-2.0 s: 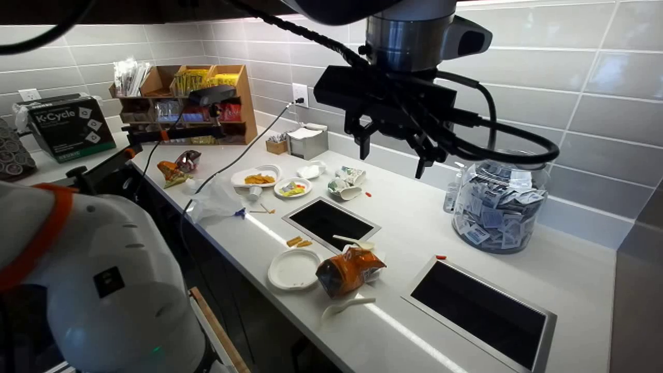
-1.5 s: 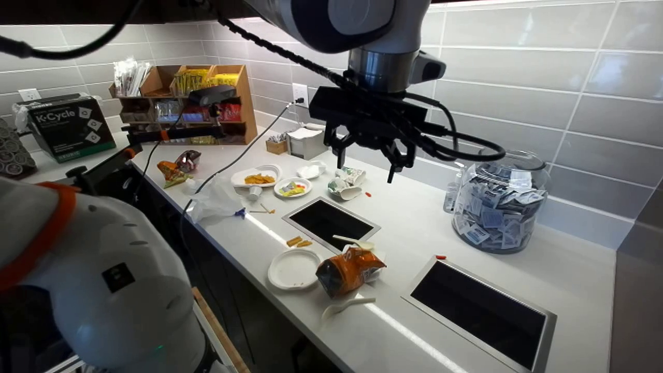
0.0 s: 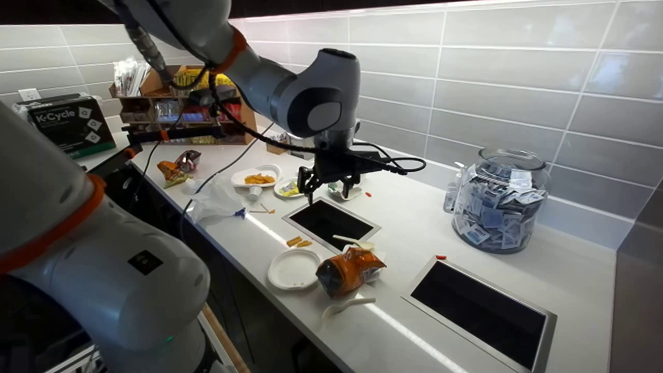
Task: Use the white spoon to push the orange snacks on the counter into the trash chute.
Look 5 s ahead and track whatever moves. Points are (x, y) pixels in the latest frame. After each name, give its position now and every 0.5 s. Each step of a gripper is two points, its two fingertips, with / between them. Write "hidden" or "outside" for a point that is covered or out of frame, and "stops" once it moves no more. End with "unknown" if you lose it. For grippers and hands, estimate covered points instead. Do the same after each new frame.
gripper: (343, 197)/(311, 203) (335, 208)/(310, 219) (331, 217)/(307, 228) (331, 217)/(308, 228) (336, 220)/(315, 234) (344, 222)/(323, 237) (349, 226)/(329, 241) (353, 228)/(334, 244) (352, 233)/(339, 244) (349, 237)/(345, 241) (351, 238)/(348, 240)

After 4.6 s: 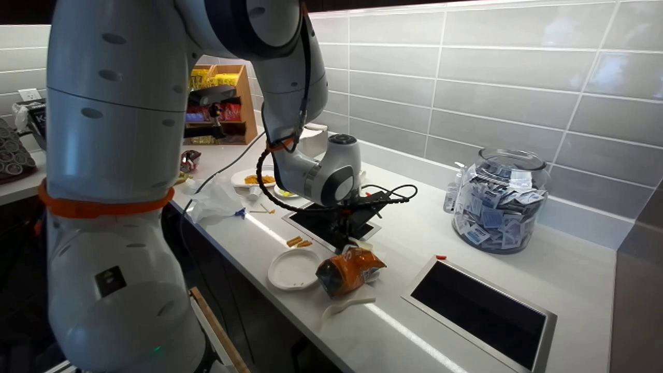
white plastic spoon: (357, 241) (359, 241) (358, 237) (350, 225) (337, 214) (322, 209) (302, 211) (286, 211) (283, 213) (280, 216) (278, 219)
gripper: (348, 238)/(346, 240) (351, 238)/(348, 240) (351, 232)/(348, 234) (344, 219)/(341, 221) (330, 203)/(327, 204) (326, 201)/(323, 201) (296, 200)/(292, 200) (281, 203)/(278, 203) (276, 208)/(273, 209) stops

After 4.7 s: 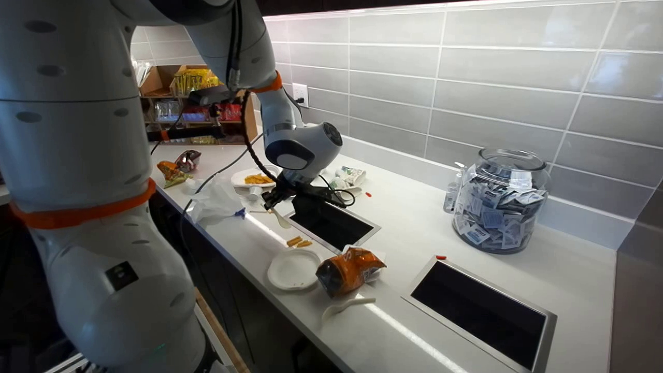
white plastic spoon: (279, 217) (277, 220) (276, 223) (276, 227) (276, 230) (276, 234) (277, 236) (280, 237) (284, 236) (288, 233) (292, 229)
orange snack piece: (294, 241) (294, 241) (294, 241) (294, 241) (294, 241) (295, 241) (296, 240) (300, 240) (304, 239) (308, 236) (306, 232)
gripper: (270, 207)/(266, 208) (269, 210)/(266, 211) (266, 213)/(263, 214) (264, 216)/(261, 217) (264, 220)/(262, 221) (263, 224)/(260, 226) (264, 227)/(261, 229) (267, 228)/(264, 230) (270, 228)/(268, 229) (274, 226)/(272, 227) (278, 222)/(276, 224)

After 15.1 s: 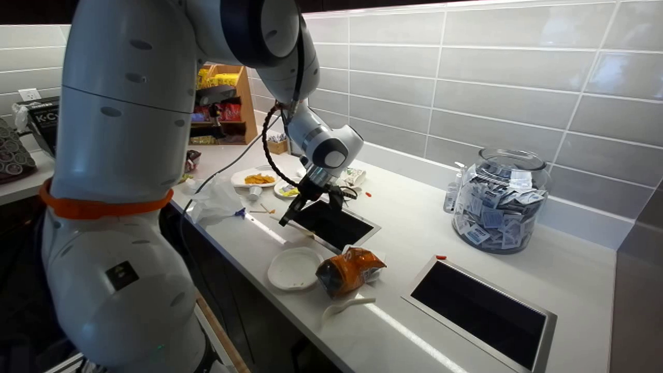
white plastic spoon: (296, 227) (294, 224) (296, 215) (303, 208) (312, 204) (336, 208) (360, 212) (380, 216) (381, 221) (382, 227) (383, 230)
gripper: (283, 223)/(282, 224) (283, 221)/(282, 223) (277, 212)/(276, 213) (290, 204)/(289, 206) (299, 199)/(297, 201) (331, 189)/(329, 191) (364, 194)/(361, 195) (381, 209)/(377, 209) (385, 215)/(381, 215) (388, 222)/(384, 221) (388, 225)/(384, 224)

